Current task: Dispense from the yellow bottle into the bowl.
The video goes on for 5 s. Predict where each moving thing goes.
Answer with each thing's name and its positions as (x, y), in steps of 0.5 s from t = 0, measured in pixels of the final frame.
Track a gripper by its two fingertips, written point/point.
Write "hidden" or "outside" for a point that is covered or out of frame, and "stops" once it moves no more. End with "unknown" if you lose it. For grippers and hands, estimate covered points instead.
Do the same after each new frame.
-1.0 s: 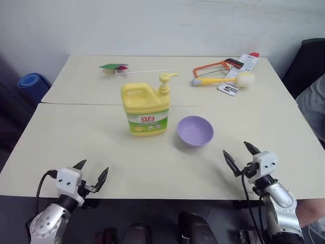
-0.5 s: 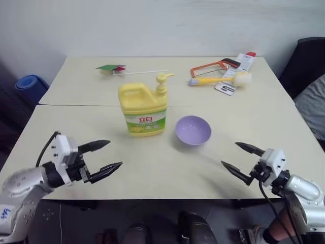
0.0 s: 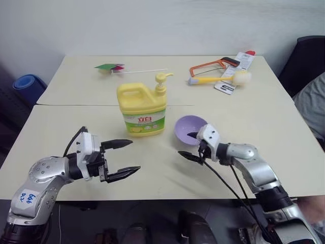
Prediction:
purple bowl: (194, 131) (194, 130) (199, 107) (187, 86) (182, 83) (182, 83) (182, 81) (181, 80) (182, 83) (225, 123) (233, 139)
left gripper: (133, 141)/(141, 167) (131, 140)/(140, 164) (139, 89)/(142, 97) (162, 57)/(164, 59) (170, 63)/(171, 66) (169, 63)/(171, 65) (169, 66)/(171, 68) (168, 70)/(170, 72) (166, 67)/(167, 70) (119, 119)/(121, 121) (112, 155)/(115, 163)
right gripper: (187, 134)/(178, 151) (184, 137)/(180, 143) (191, 117)/(188, 121) (181, 96)/(178, 101) (175, 93)/(172, 98) (175, 93)/(172, 98) (175, 91)/(171, 96) (174, 89)/(171, 95) (175, 92)/(171, 98) (219, 131)/(215, 135) (223, 145)/(219, 152)

